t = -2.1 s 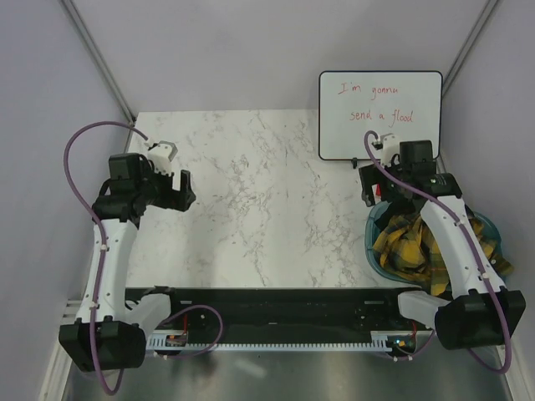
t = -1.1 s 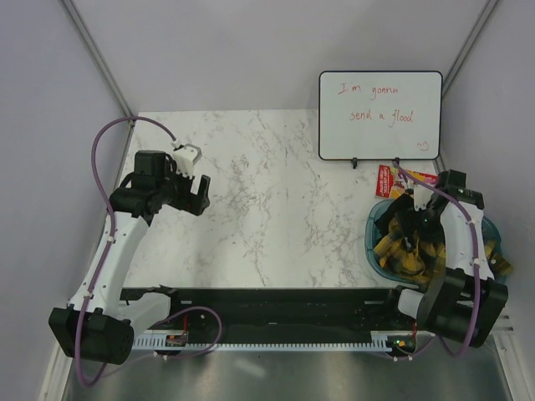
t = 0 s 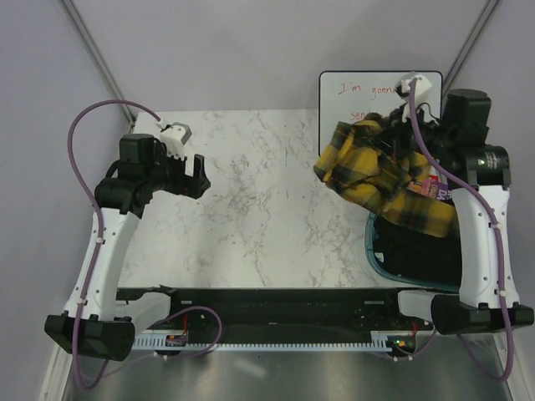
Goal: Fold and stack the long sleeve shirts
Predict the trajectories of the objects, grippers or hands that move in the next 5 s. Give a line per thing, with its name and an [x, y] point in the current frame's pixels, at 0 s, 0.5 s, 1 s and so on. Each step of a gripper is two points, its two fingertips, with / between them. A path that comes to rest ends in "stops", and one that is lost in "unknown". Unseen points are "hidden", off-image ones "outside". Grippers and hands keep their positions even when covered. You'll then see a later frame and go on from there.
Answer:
yellow plaid long sleeve shirt: [386, 175] [271, 103] [257, 162] [246, 211] [243, 210] [227, 199] [212, 189] [241, 186] [241, 177] stops
robot's left gripper: [182, 174]/[209, 183] [136, 155]/[165, 147] [140, 157]/[169, 151] [167, 200]/[190, 202] [178, 212]/[180, 213] [144, 122]/[144, 122] [200, 108]/[200, 108] [220, 53]/[220, 53] [180, 96]/[180, 96] [173, 96]/[173, 96] [174, 107]/[174, 107]
robot's right gripper: [371, 138]/[371, 138] [282, 60]/[282, 60] [252, 128]/[265, 119] [279, 181]/[295, 176] [240, 212]/[253, 198] [264, 164]/[264, 164] [259, 137]/[274, 122] [279, 132]/[296, 119] [261, 182]/[275, 171] [244, 196]/[259, 177] [269, 155]/[269, 155]

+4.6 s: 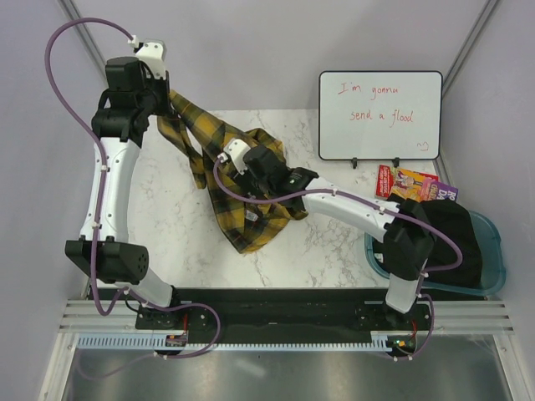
yellow plaid long sleeve shirt: [239, 175] [246, 177] [248, 183] [264, 190] [270, 199] [273, 207] [273, 207] [273, 207] [273, 205] [269, 192] [268, 188]
robot's left gripper: [169, 96]/[169, 96] [177, 117]/[177, 117] [188, 146]/[188, 146] [258, 222]/[258, 222] [228, 199]/[234, 207] [213, 217]/[223, 225] [223, 213]/[230, 223] [245, 272]/[238, 292] [247, 287]/[247, 287] [264, 170]/[264, 170] [260, 105]/[260, 105]
robot's right gripper: [248, 183]/[258, 171] [280, 149]/[280, 149] [302, 155]/[302, 155] [314, 152]/[314, 152] [319, 167]/[319, 167] [321, 163]/[321, 163] [323, 160]/[323, 160] [323, 156]/[323, 156] [323, 164]/[323, 164] [318, 197]/[329, 187] [323, 187]/[340, 170]

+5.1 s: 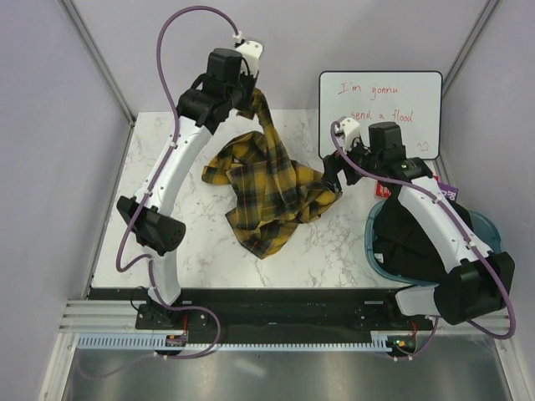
yellow plaid long sleeve shirt: [268, 187] [268, 187] [268, 187] [270, 184] [278, 179] [288, 166] [288, 163] [288, 163] [269, 155] [250, 155] [236, 161]
robot's left gripper: [249, 94]/[249, 94] [224, 87]/[224, 87] [214, 86]/[214, 86] [234, 83]/[236, 83] [198, 144]/[218, 149] [216, 206]/[231, 213] [252, 226]/[266, 237] [258, 229]/[261, 230] [195, 166]/[195, 166] [107, 139]/[107, 139] [125, 129]/[125, 129]
robot's right gripper: [320, 182]/[338, 166] [277, 182]/[295, 169] [270, 183]/[287, 169] [294, 167]/[294, 167] [304, 122]/[304, 122] [307, 69]/[307, 69] [312, 58]/[312, 58] [314, 57]/[314, 57] [330, 47]/[330, 47] [374, 34]/[374, 34] [344, 63]/[344, 63]

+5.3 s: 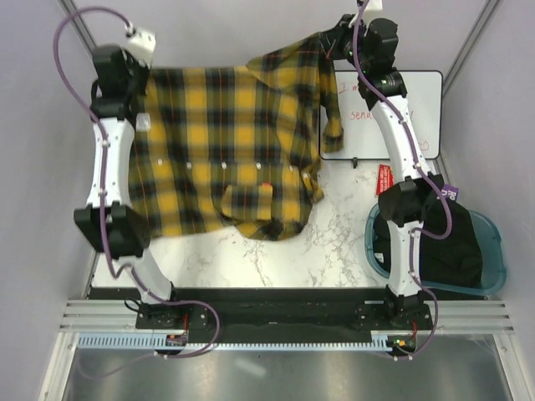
yellow plaid long sleeve shirt: [227, 146] [215, 75] [225, 114] [241, 180] [242, 186] [242, 186] [242, 187] [241, 191] [240, 196] [239, 202] [240, 209]
robot's left gripper: [135, 71]/[135, 71] [58, 20]/[58, 20] [164, 207]/[164, 207] [171, 242]/[179, 257] [168, 213]/[178, 222] [157, 219]/[169, 226] [155, 217]/[168, 225] [156, 209]/[168, 215] [160, 211]/[172, 216] [151, 228]/[155, 230] [142, 220]/[152, 224]
robot's right gripper: [319, 33]/[319, 33] outside [342, 185]/[342, 185] [341, 249]/[347, 228] [306, 205]/[311, 194] [342, 185]/[359, 172] [346, 184]/[359, 175] [297, 196]/[297, 196] [265, 212]/[268, 196] [292, 206]/[293, 203] [301, 257]/[301, 256]

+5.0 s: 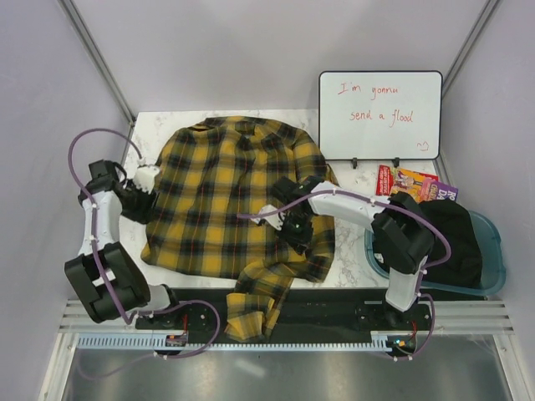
yellow plaid long sleeve shirt: [240, 209] [241, 209] [239, 210] [239, 210] [237, 207] [235, 208] [234, 210] [234, 216] [232, 226] [229, 230] [228, 233]
robot's left gripper: [144, 213]/[155, 218] [160, 212]/[168, 215] [124, 220]/[141, 225] [133, 260]/[145, 262] [132, 254]/[132, 254] [115, 276]/[131, 281] [131, 217]/[141, 220] [147, 230]/[151, 231] [134, 245]/[143, 249] [161, 188]/[172, 191] [164, 210]/[166, 211]
robot's right gripper: [299, 253]/[299, 252] [300, 201]/[301, 199] [303, 206]/[304, 203] [303, 206]/[305, 204] [305, 205]/[307, 203] [309, 205]/[311, 203] [311, 203]/[313, 201] [312, 211]/[315, 208] [309, 241]/[311, 236] [281, 180]/[284, 176] [281, 213]/[284, 209]

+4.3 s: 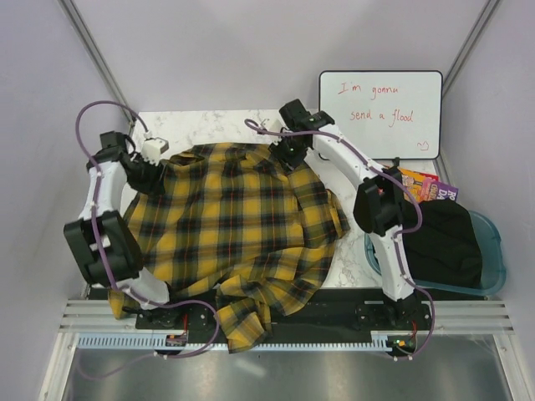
robot's left gripper: [153, 188]/[164, 192] [161, 190]/[168, 192] [157, 232]/[159, 234] [152, 182]/[167, 190] [166, 156]/[181, 164] [180, 172]/[180, 172] [170, 174]/[179, 180] [166, 152]/[179, 157] [169, 167]/[169, 167] [131, 146]/[148, 146] [137, 166]/[151, 167]
robot's right gripper: [284, 173]/[287, 168] [283, 201]/[285, 197] [266, 219]/[271, 208] [245, 151]/[258, 141] [243, 161]/[254, 153] [255, 160]/[255, 160] [281, 109]/[281, 109] [284, 153]/[284, 153] [289, 156]/[289, 156] [295, 127]/[295, 127] [285, 128]/[304, 120]

